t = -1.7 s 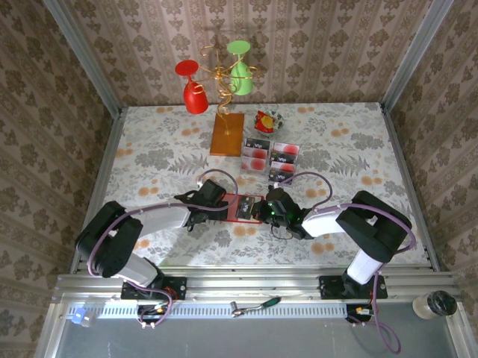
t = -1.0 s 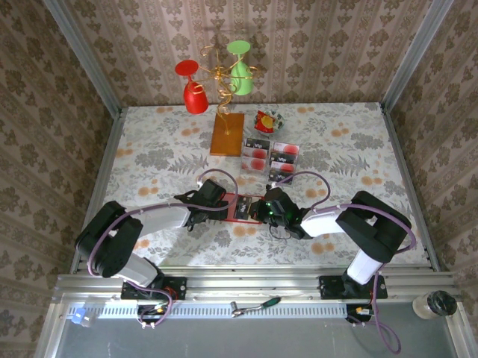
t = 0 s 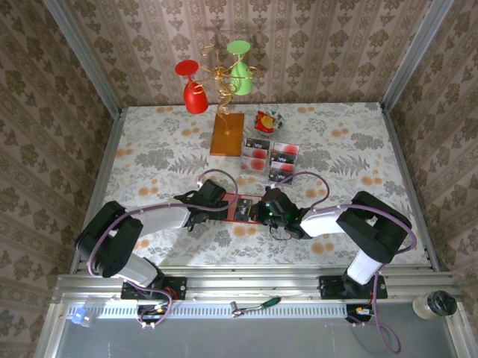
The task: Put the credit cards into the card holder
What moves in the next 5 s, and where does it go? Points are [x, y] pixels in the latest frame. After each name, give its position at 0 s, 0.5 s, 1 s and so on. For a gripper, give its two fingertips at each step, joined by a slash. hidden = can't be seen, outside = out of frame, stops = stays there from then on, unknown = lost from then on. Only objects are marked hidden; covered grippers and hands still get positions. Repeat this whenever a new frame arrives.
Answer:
black VIP credit card: [243, 210] [241, 209] [239, 209] [239, 208] [243, 205] [247, 207] [252, 206] [251, 207] [249, 207] stops
robot's right gripper: [250, 211]/[251, 211] [247, 209]/[248, 209] [246, 210]/[247, 210] [245, 208]/[245, 208] [250, 205]/[251, 205] [254, 206]/[255, 206] [259, 206]/[260, 206] [258, 207]/[259, 207] [258, 207]/[258, 207] [254, 206]/[255, 206] [254, 208]/[254, 208]

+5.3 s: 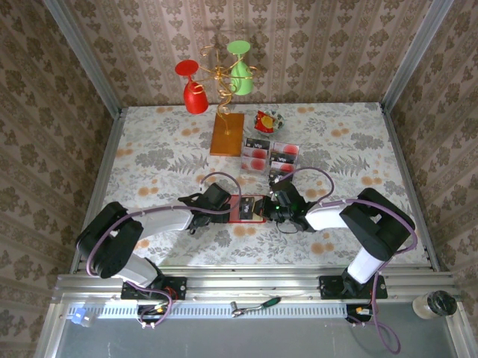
robot's right gripper: [254, 208]/[254, 209] [252, 207]/[252, 208] [253, 210]/[254, 210] [251, 207]/[251, 207] [252, 210]/[253, 210] [251, 208]/[252, 209] [252, 210]/[253, 211] [249, 208]/[249, 209] [251, 208]/[252, 208] [251, 198]/[255, 200] [251, 197]/[256, 200]

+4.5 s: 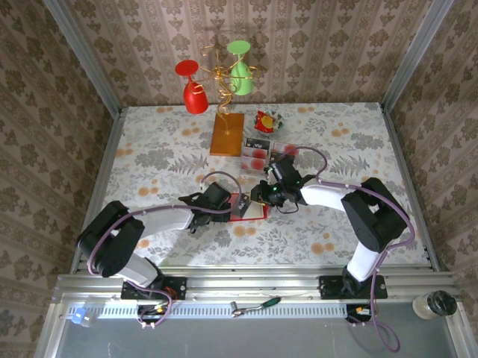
robot's left gripper: [200, 207]/[223, 209] [205, 202]/[228, 204] [204, 204]/[227, 206] [204, 204]/[227, 206] [204, 204]/[228, 206] [201, 209]/[224, 210] [201, 207]/[224, 208] [201, 203]/[224, 204] [198, 201]/[221, 202] [199, 196]/[222, 198] [200, 197]/[222, 198]

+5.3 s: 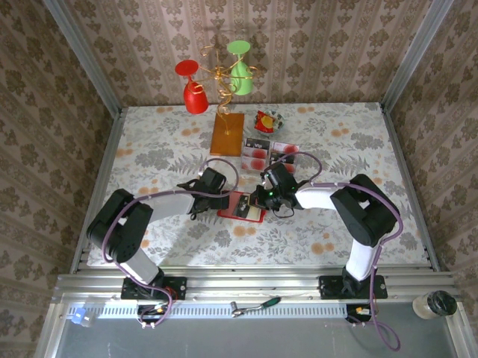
black VIP credit card: [242, 207] [240, 206] [241, 206] [239, 206] [235, 205] stops
robot's left gripper: [200, 197]/[222, 199] [200, 197]/[223, 198] [195, 197]/[218, 197] [192, 202]/[215, 203] [194, 204]/[217, 204] [195, 204]/[217, 204] [195, 204]/[217, 204] [194, 205]/[217, 204] [192, 209]/[215, 208] [190, 212]/[213, 210] [192, 197]/[216, 195]
robot's right gripper: [250, 203]/[250, 203] [247, 203]/[248, 203] [245, 201]/[255, 203] [251, 203]/[253, 203] [242, 204]/[244, 204] [240, 201]/[242, 201] [242, 200]/[243, 200] [237, 201]/[238, 201] [238, 199]/[239, 199] [236, 206]/[237, 206] [249, 193]/[250, 194]

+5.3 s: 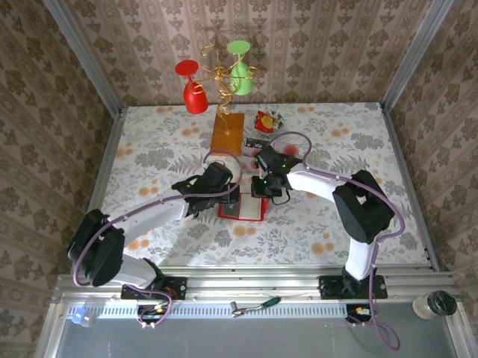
robot's left gripper: [209, 189]/[233, 190] [218, 195]/[241, 197] [219, 199]/[241, 202] [220, 200]/[242, 203] [219, 203]/[241, 206] [222, 199]/[244, 203] [220, 205]/[241, 208] stops
robot's right gripper: [254, 194]/[256, 194] [257, 197]/[258, 197] [253, 196]/[255, 196] [250, 196]/[251, 196] [249, 195]/[250, 196] [247, 196]/[248, 196] [245, 197]/[248, 198] [246, 193]/[254, 194] [243, 193]/[251, 195] [238, 193]/[247, 196] [235, 194]/[244, 196]

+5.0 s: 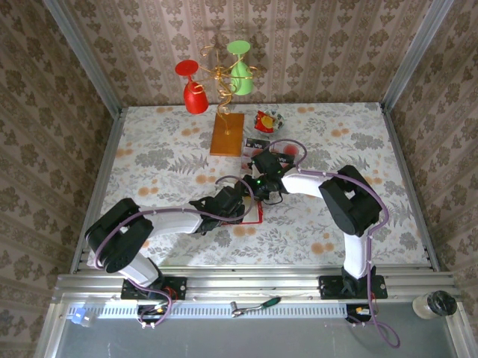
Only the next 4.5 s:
red card holder: [240, 210] [238, 211] [238, 211] [238, 211] [238, 211] [238, 211] [238, 211] [240, 210] [246, 209] [249, 209]
black VIP credit card: hidden hidden hidden [227, 211] [227, 211] [227, 211] [227, 211] [229, 210] [235, 208] [239, 208]
robot's left gripper: [218, 206]/[238, 209] [218, 205]/[238, 208] [211, 199]/[233, 201] [192, 189]/[214, 187] [188, 189]/[210, 187] [189, 191]/[211, 189] [194, 198]/[216, 197] [199, 198]/[222, 197] [203, 198]/[226, 199] [203, 194]/[229, 195]
robot's right gripper: [235, 194]/[244, 196] [233, 193]/[241, 196] [232, 192]/[240, 196] [219, 194]/[231, 199] [212, 202]/[224, 207] [214, 193]/[227, 199] [245, 182]/[259, 185] [264, 202]/[269, 202] [277, 202]/[281, 202] [277, 166]/[293, 164]

